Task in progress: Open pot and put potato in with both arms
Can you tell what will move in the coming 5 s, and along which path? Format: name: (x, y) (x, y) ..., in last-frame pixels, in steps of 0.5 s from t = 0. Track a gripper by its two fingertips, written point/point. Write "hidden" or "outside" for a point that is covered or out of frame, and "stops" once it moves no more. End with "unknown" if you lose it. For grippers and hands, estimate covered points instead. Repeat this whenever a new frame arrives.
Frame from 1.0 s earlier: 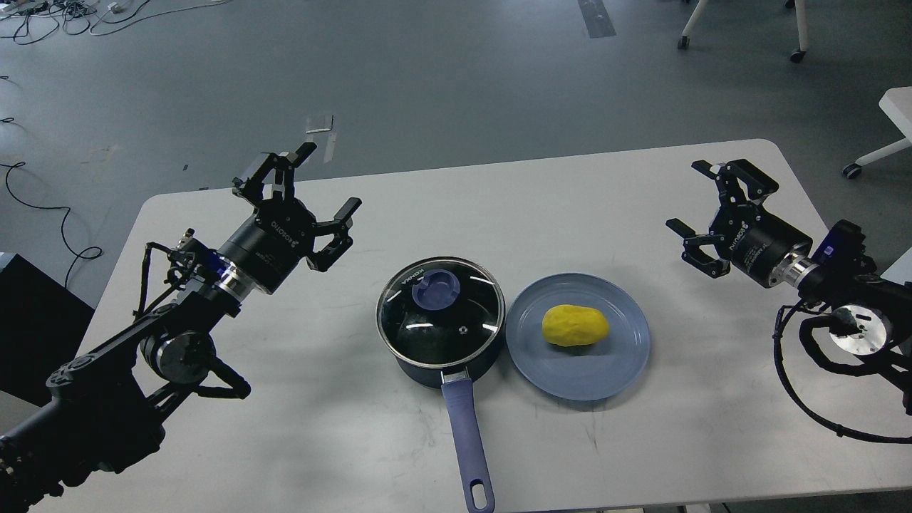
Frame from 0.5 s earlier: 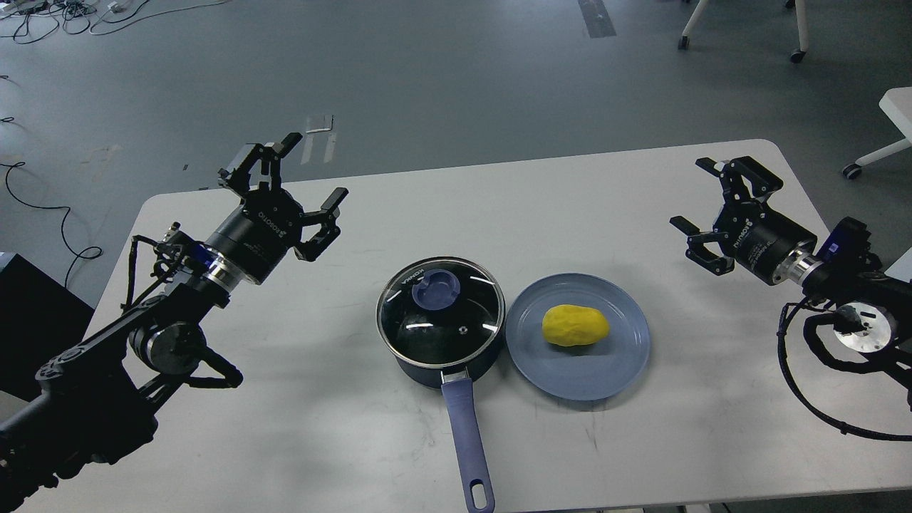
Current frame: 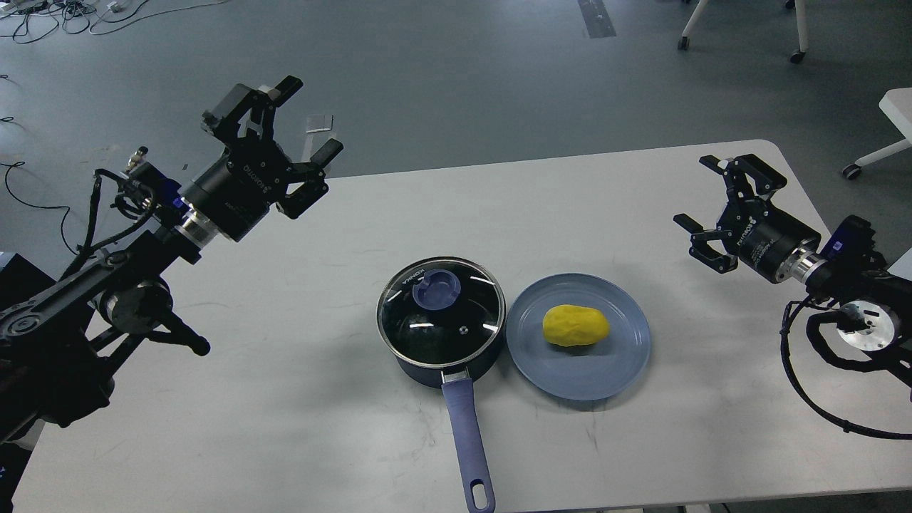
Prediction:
glass lid with blue knob: (440, 309) (440, 309) (440, 309) (440, 309) (440, 309) (442, 304) (406, 292) (309, 309) (270, 337) (276, 352) (281, 357)
left gripper: (299, 81)/(339, 144) (413, 215)/(447, 239) (420, 236)/(443, 279) (430, 254)/(443, 309) (427, 264)/(441, 318) (426, 266)/(441, 312) (387, 260)/(408, 299) (283, 282)/(318, 309) (241, 313)/(282, 334) (248, 329)/(288, 347) (244, 310)/(284, 331)
right gripper: (701, 158)/(675, 217) (700, 160)/(674, 218) (699, 161)/(674, 220) (698, 162)/(674, 221) (699, 162)/(675, 221) (700, 162)/(675, 221) (698, 162)/(674, 221) (698, 162)/(674, 221) (698, 165)/(673, 224) (701, 164)/(675, 221) (718, 142)/(693, 202)

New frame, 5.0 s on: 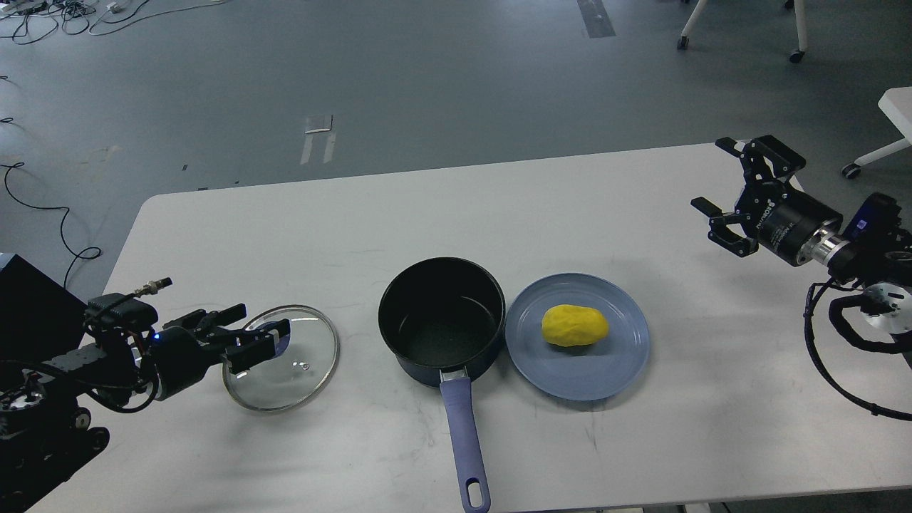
yellow potato: (574, 325) (574, 325) (574, 325) (574, 325) (577, 317) (577, 306) (516, 252) (463, 268) (443, 294) (424, 303) (475, 320)
left gripper: (244, 309)/(284, 331) (252, 169)/(241, 209) (167, 35)/(220, 103) (147, 3)/(215, 77) (146, 2)/(214, 75) (145, 1)/(212, 74) (145, 1)/(212, 73) (141, 0)/(208, 68) (140, 0)/(207, 68) (140, 0)/(207, 67) (164, 10)/(229, 79)
right gripper: (718, 141)/(694, 201) (609, 137)/(636, 170) (591, 320)/(609, 325) (567, 335)/(586, 340) (566, 331)/(590, 338) (561, 325)/(591, 332) (495, 269)/(523, 277) (443, 280)/(466, 289) (429, 296)/(451, 307) (435, 255)/(459, 263) (540, 52)/(564, 86)

